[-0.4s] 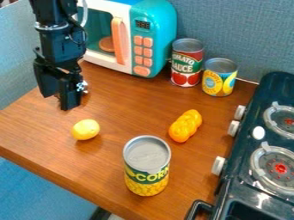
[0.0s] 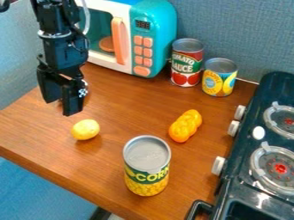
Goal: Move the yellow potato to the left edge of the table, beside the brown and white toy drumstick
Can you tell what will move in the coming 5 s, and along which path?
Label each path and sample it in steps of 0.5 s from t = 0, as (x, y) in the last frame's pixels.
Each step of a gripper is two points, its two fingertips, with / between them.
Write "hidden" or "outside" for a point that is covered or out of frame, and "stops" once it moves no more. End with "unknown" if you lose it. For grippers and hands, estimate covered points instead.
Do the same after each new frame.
yellow toy potato: (85, 130) (85, 130) (85, 130) (86, 130) (89, 132) (78, 113) (55, 99) (35, 100) (32, 107) (28, 109) (24, 108)
black robot gripper: (53, 101)/(73, 113) (58, 111)/(77, 124) (62, 121)/(81, 134) (69, 129)/(86, 143) (81, 133)/(97, 144) (70, 115)/(89, 126) (46, 102)/(66, 111) (27, 104)/(46, 112) (23, 111)/(42, 118) (18, 113)/(39, 120) (11, 114)/(35, 119)

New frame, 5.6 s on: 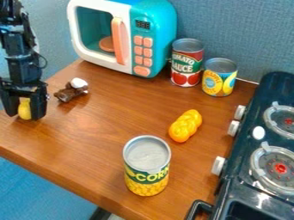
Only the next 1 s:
yellow toy potato: (28, 108) (31, 109) (34, 109)
black robot gripper: (12, 115)/(39, 118) (4, 93)/(32, 97) (17, 79)/(45, 86)

